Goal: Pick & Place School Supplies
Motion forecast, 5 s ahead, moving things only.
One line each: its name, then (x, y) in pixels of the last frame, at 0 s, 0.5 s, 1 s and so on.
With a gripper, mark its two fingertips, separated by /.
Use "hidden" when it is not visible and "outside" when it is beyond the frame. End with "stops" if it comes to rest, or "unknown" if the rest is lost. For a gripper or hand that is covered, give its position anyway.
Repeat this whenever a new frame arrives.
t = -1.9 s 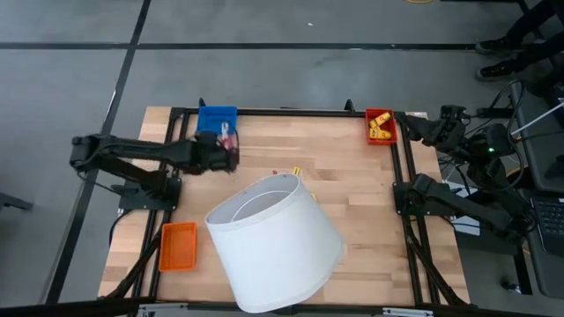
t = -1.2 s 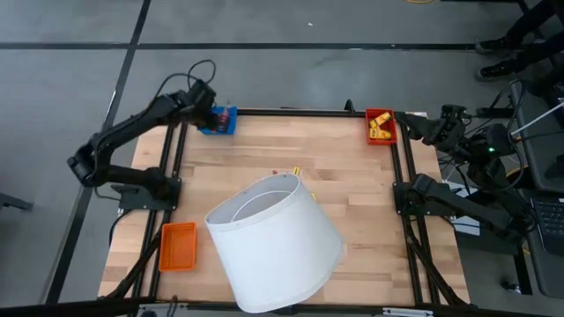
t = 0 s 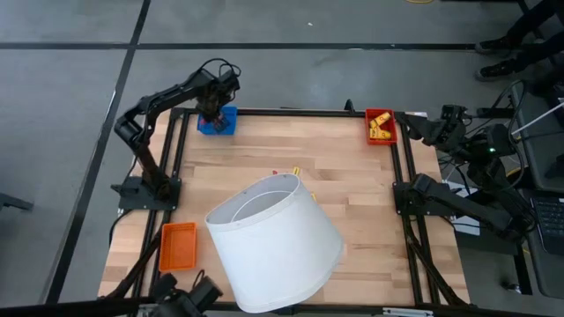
robot's left gripper: (206, 118)/(207, 119) (207, 118)/(207, 118) (210, 116)/(210, 116) (209, 113)/(211, 118) (225, 121)/(229, 124) (235, 162)/(237, 166) (258, 175)/(261, 178) (266, 174)/(271, 176) (270, 175)/(275, 176) (272, 178)/(277, 179) (274, 177)/(279, 178)
robot's right gripper: (407, 117)/(399, 115) (407, 115)/(399, 115) (407, 115)/(400, 114) (407, 115)/(400, 115) (408, 115)/(400, 114) (408, 125)/(398, 123) (394, 125)/(385, 125) stops

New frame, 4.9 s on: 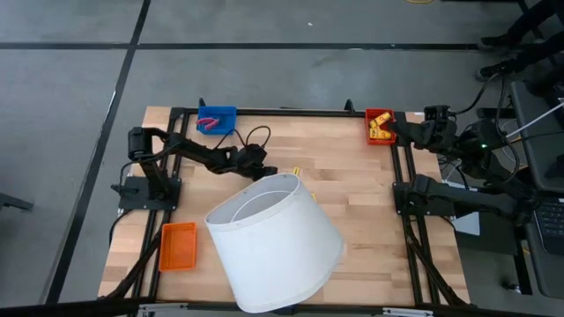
pink-handled pliers: hidden hidden hidden (280, 171) (257, 139) (228, 124) (227, 144) hidden hidden (217, 155) (217, 155)
robot's left gripper: (273, 178)/(279, 179) (277, 177)/(282, 178) (278, 177)/(280, 177) (283, 166)/(285, 166) (244, 130)/(247, 129) (213, 120)/(215, 119) (205, 117)/(206, 117) (229, 137)/(231, 137) (220, 155)/(228, 148) (219, 150)/(226, 145) (213, 152)/(222, 150)
robot's right gripper: (396, 123)/(386, 125) (396, 123)/(386, 124) (396, 123)/(386, 124) (395, 125)/(386, 126) (396, 128)/(386, 128) (387, 130)/(377, 130) (380, 136)/(369, 136) (382, 139)/(371, 138) (379, 146)/(367, 145) (381, 150)/(369, 148) (383, 148)/(371, 146)

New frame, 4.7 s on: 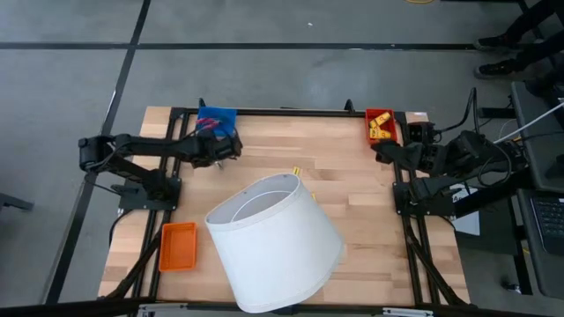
pink-handled pliers: (217, 155) (217, 155) (217, 155) (217, 155) (215, 148) (209, 130) (203, 113) (208, 106) (214, 110) (216, 113) (220, 118)
robot's left gripper: (220, 149)/(228, 145) (210, 153)/(219, 151) (213, 152)/(222, 150) (215, 154)/(224, 153) (221, 154)/(223, 154) (229, 145)/(231, 144) (209, 115)/(210, 113) (212, 109)/(213, 108) (212, 109)/(214, 107) (213, 110)/(217, 107) (228, 109)/(233, 108)

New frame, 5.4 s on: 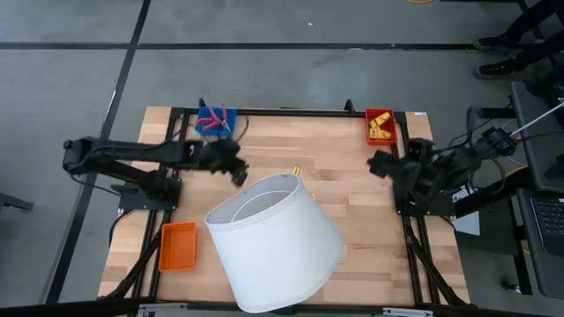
yellow block: (311, 199) (311, 199) (311, 199) hidden hidden hidden hidden hidden hidden hidden (329, 134)
robot's left gripper: (246, 163)/(249, 167) (228, 192)/(230, 196) (228, 192)/(230, 196) (208, 155)/(211, 159) (186, 132)/(190, 135) (184, 128)/(188, 131) (188, 130)/(192, 133) (190, 132)/(194, 135) (189, 130)/(193, 133) (189, 131)/(193, 134) (204, 135)/(206, 140)
robot's right gripper: (380, 167)/(367, 162) (337, 202)/(339, 201) (329, 202)/(338, 203) (316, 203)/(325, 201) (305, 204)/(313, 203) (305, 206)/(314, 204) (309, 200)/(317, 198) (310, 198)/(319, 195) (316, 202)/(322, 200) (316, 194)/(317, 193) (332, 154)/(333, 153)

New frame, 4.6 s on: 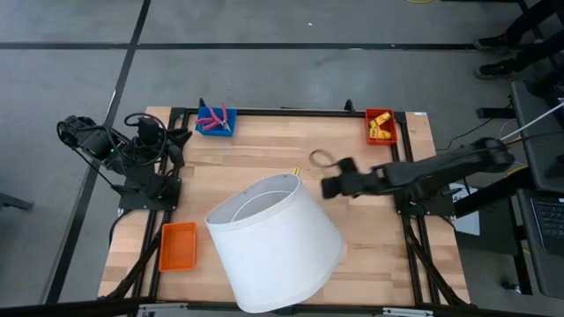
yellow block: hidden (329, 134) (305, 135) (282, 136) (283, 136) (283, 135) (282, 134) hidden (200, 275) stops
robot's left gripper: (189, 130)/(193, 133) (202, 127)/(203, 132) (232, 112)/(234, 123) (272, 119)/(272, 137) (285, 120)/(284, 136) (284, 126)/(284, 128) (283, 125)/(283, 125) (283, 124)/(283, 124) (251, 112)/(251, 112) (210, 156)/(210, 156) (200, 145)/(203, 150)
robot's right gripper: (321, 185)/(323, 185) (331, 144)/(331, 143) (284, 144)/(284, 142) (282, 141)/(282, 138) (282, 138)/(282, 135) (282, 137)/(282, 134) (281, 137)/(281, 132) (280, 137)/(283, 123) (297, 128)/(302, 115) (315, 132)/(322, 120) (342, 175)/(348, 164)

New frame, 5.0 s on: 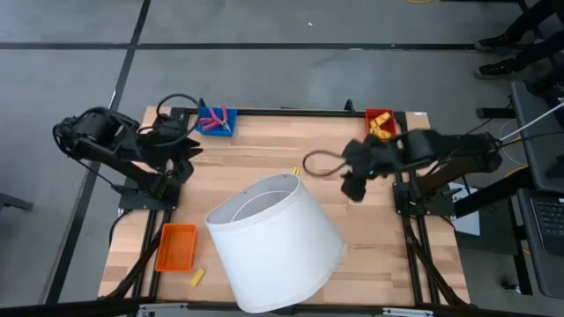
robot's left gripper: (200, 145)/(203, 150) (204, 140)/(211, 155) (206, 126)/(215, 138) (209, 124)/(218, 135) stops
robot's right gripper: (342, 175)/(348, 164) (320, 192)/(323, 184) (315, 190)/(318, 183) (302, 186)/(304, 182) (300, 193)/(303, 191) (297, 191)/(302, 186) (296, 197)/(302, 193) (292, 197)/(298, 193) (293, 195)/(299, 191) (294, 198)/(300, 195) (296, 208)/(302, 205)

